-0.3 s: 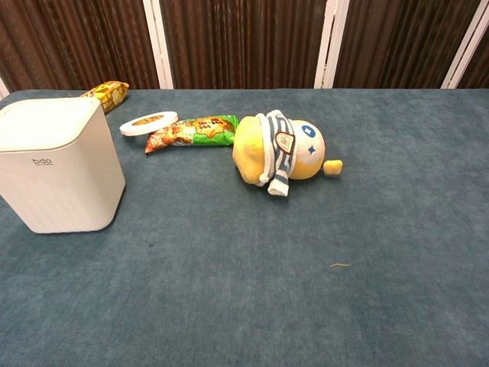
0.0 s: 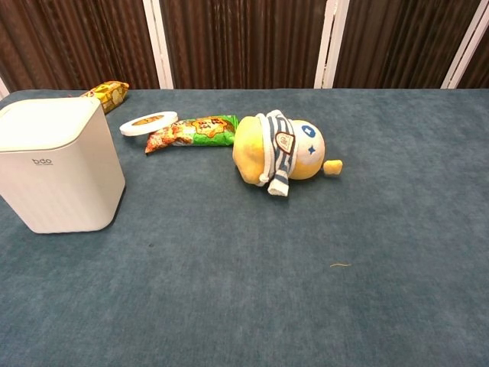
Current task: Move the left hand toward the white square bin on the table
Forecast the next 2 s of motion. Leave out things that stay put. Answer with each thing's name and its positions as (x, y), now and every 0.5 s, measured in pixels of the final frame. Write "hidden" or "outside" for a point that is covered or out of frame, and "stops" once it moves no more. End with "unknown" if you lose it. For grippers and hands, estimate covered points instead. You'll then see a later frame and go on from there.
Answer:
white square bin with hinged lid: (59, 164) (59, 164) (60, 163) (61, 155) (60, 145)

